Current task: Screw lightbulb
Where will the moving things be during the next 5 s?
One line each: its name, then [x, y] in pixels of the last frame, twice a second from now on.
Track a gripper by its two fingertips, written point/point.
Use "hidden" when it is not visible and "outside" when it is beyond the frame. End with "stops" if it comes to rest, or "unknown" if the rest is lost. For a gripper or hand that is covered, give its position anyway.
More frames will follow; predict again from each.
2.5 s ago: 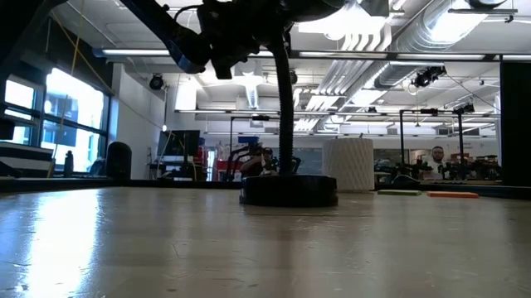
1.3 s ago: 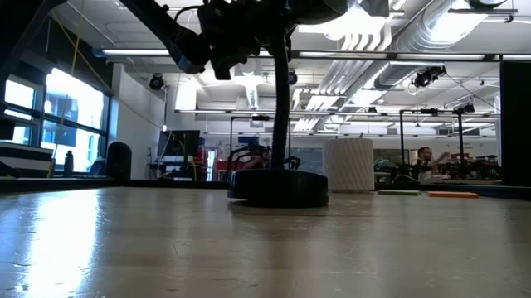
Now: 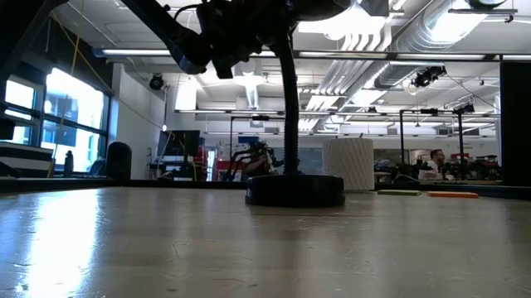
black gooseneck desk lamp: [294, 101] [294, 102] [294, 101] [281, 101] [273, 100] stops
robot's left gripper: [300, 15]/outside [300, 16]/[278, 1] [300, 15]/outside [285, 11]/[258, 0] [289, 11]/outside [281, 26]/[256, 9] [273, 35]/[251, 19] [267, 45]/[249, 29] [247, 52]/[241, 44] [230, 87]/[224, 82] [239, 94]/[236, 88]
robot's right gripper: outside outside outside outside outside outside outside outside outside outside [363, 105]/[374, 115]

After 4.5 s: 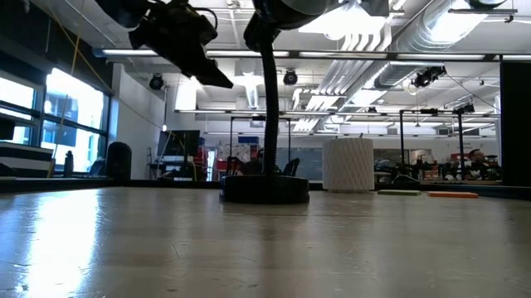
black gooseneck desk lamp: [272, 100] [272, 100] [272, 100] [262, 100] [259, 100] [259, 100] [260, 100] [259, 100] stops
robot's left gripper: [230, 87]/[224, 82] [239, 94]/[236, 88] [245, 76]/[243, 70] [249, 59]/[247, 53] [232, 71]/[230, 66] [228, 96]/[227, 91] [258, 117]/[262, 110] [271, 101]/[279, 96] [272, 103]/[275, 102] [268, 104]/[270, 103] [263, 105]/[266, 105]
robot's right gripper: outside [363, 105]/[374, 115] [305, 106]/[308, 111] [279, 109]/[279, 109] [297, 144]/[297, 144] [295, 155]/[295, 155] [314, 129]/[314, 129] [323, 115]/[323, 115] [326, 119]/[326, 119] stops

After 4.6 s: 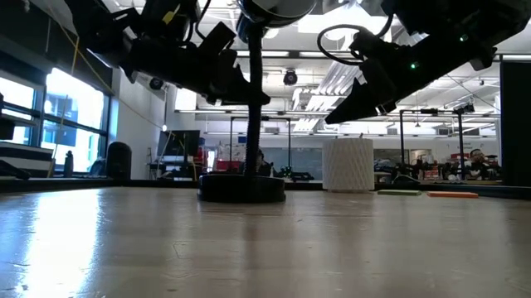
robot's left gripper: [266, 103]/[268, 103] [264, 106]/[267, 105] [246, 109]/[248, 106] [245, 104]/[245, 99] [262, 118]/[270, 114] [259, 117]/[261, 116] [249, 123]/[251, 122] [259, 117]/[262, 116] [243, 124]/[250, 123] [235, 111]/[239, 109] [219, 110]/[223, 104]
robot's right gripper: [327, 121]/[327, 121] [329, 115]/[329, 115] [340, 92]/[340, 92] [338, 82]/[338, 82] [338, 82]/[338, 82] [338, 83]/[338, 83] [340, 86]/[340, 86] [346, 68]/[346, 68] [344, 54]/[344, 54] outside/[337, 3] outside

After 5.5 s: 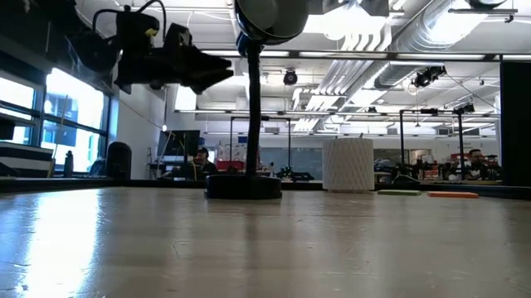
black gooseneck desk lamp: [256, 99] [256, 99] [257, 99] [261, 99] [269, 94] [271, 99] [273, 99] [271, 99] [273, 99] [275, 99] [279, 99]
white lightbulb: [262, 12] [262, 12] [266, 12] [270, 12] hidden hidden hidden hidden hidden [288, 9] [290, 10]
robot's left gripper: [233, 74]/[232, 66] [230, 51]/[227, 43] [245, 52]/[239, 45] [247, 48]/[241, 40] [246, 45]/[239, 37] [247, 47]/[240, 39] [248, 51]/[242, 44] [252, 47]/[245, 41] [252, 48]/[247, 44] [264, 77]/[261, 76] [268, 79]/[268, 81]
robot's right gripper: outside [266, 12]/outside [264, 26]/[264, 1] [261, 21]/[276, 8] outside [267, 10]/[282, 2] [272, 2]/outside outside/[292, 8] [273, 7]/[300, 20] stops

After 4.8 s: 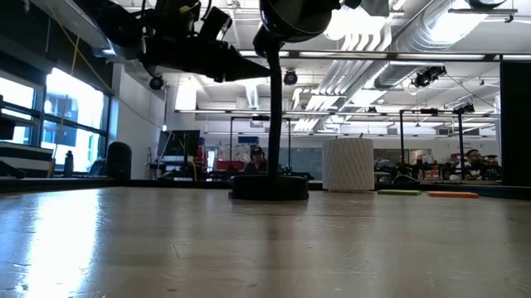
black gooseneck desk lamp: [278, 99] [281, 99] [284, 99] [289, 99] [295, 99] [301, 99] stops
white lightbulb: [289, 10] [293, 10] [297, 10] [300, 10] [302, 10] [303, 11] stops
robot's left gripper: [270, 73]/[270, 73] [267, 78]/[269, 82] [272, 68]/[274, 71] [285, 76]/[289, 76] [294, 80]/[297, 80] [296, 88]/[296, 88] [294, 93]/[294, 93] [293, 101]/[293, 101] [284, 104]/[286, 105] stops
robot's right gripper: [270, 5]/[296, 16] [281, 1]/[308, 17] outside/[308, 16] [283, 0]/[309, 16] [283, 3]/[309, 18] [284, 4]/[309, 15] outside/[315, 3] outside outside [297, 21]/[298, 1] [292, 11]/[314, 11]

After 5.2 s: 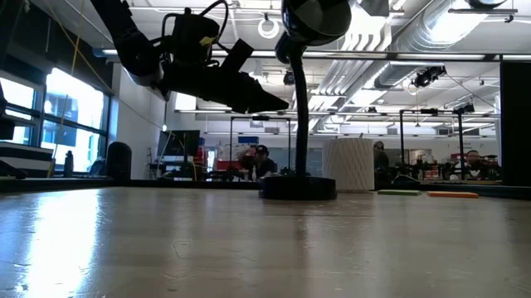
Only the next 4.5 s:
black gooseneck desk lamp: [304, 99] [304, 99] [304, 99] [304, 99] [304, 99] [304, 99] [302, 99] [293, 99] [280, 99] [274, 99]
white lightbulb: [308, 12] [309, 12] [309, 12] [309, 12] [309, 12] [309, 12] [309, 14] [304, 17] [285, 21] [280, 24]
robot's left gripper: [285, 106]/[287, 107] [285, 107]/[287, 108] [285, 109]/[286, 110] [284, 111]/[286, 111] [280, 119]/[283, 118] [291, 117]/[296, 113] [309, 111]/[319, 107] [296, 105]/[297, 105] [283, 110]/[284, 109] [266, 118]/[267, 114]
robot's right gripper: [291, 9]/[313, 11] [297, 9]/outside [293, 1]/[318, 7] outside [387, 10]/[394, 16] [404, 100]/[420, 105] [398, 93]/[414, 97] [394, 97]/[411, 100] [381, 94]/[396, 98] [400, 70]/[396, 81]

